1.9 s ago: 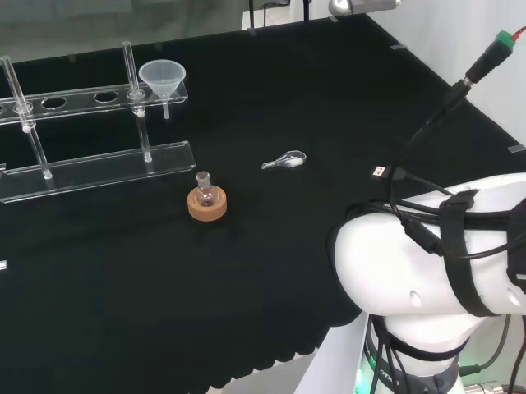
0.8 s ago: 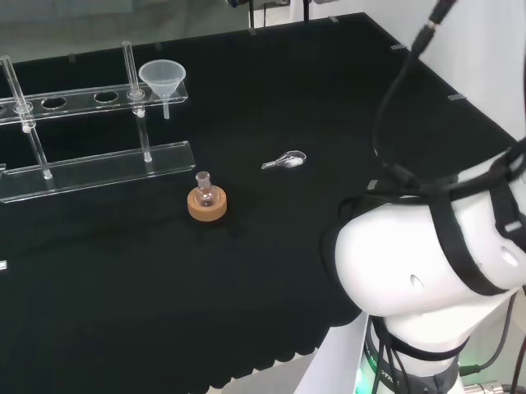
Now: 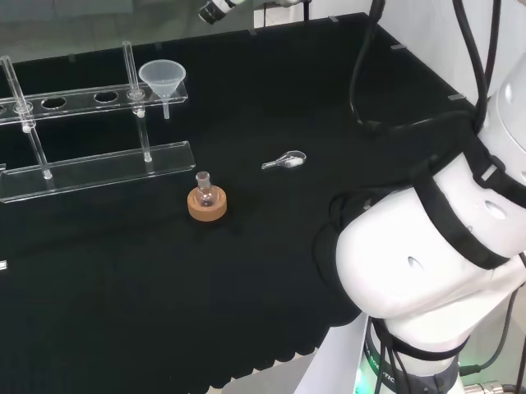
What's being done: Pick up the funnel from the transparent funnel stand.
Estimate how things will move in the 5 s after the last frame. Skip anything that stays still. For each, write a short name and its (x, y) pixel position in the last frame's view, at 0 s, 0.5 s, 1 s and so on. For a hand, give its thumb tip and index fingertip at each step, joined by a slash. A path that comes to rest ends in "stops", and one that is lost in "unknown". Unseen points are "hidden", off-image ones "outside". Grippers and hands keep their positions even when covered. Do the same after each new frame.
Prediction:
five-fingered robot hand: (205, 18)/(191, 0) (193, 28)/(177, 0) (185, 38)/(166, 0) (167, 57)/(148, 0) (157, 76)/(137, 15) (150, 92)/(129, 31) (155, 98)/(135, 40) (157, 99)/(137, 43) (156, 97)/(139, 48) (158, 96)/(144, 57) (162, 92)/(150, 56)

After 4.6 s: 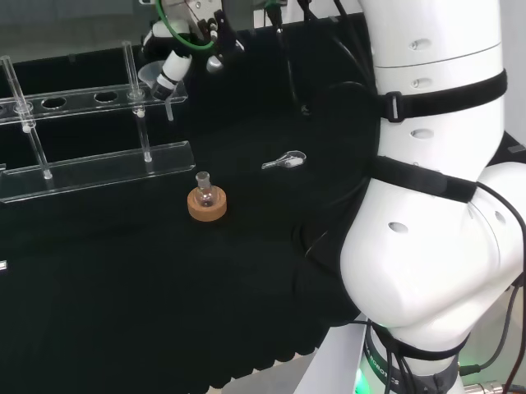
five-fingered robot hand: (158, 95)/(145, 58) (163, 91)/(152, 56) (168, 86)/(159, 53) (165, 73)/(154, 38) (160, 77)/(143, 33) (160, 85)/(141, 37) (161, 92)/(141, 43) (162, 98)/(142, 49) (165, 99)/(147, 57) (167, 100)/(152, 64) (168, 89)/(152, 53)

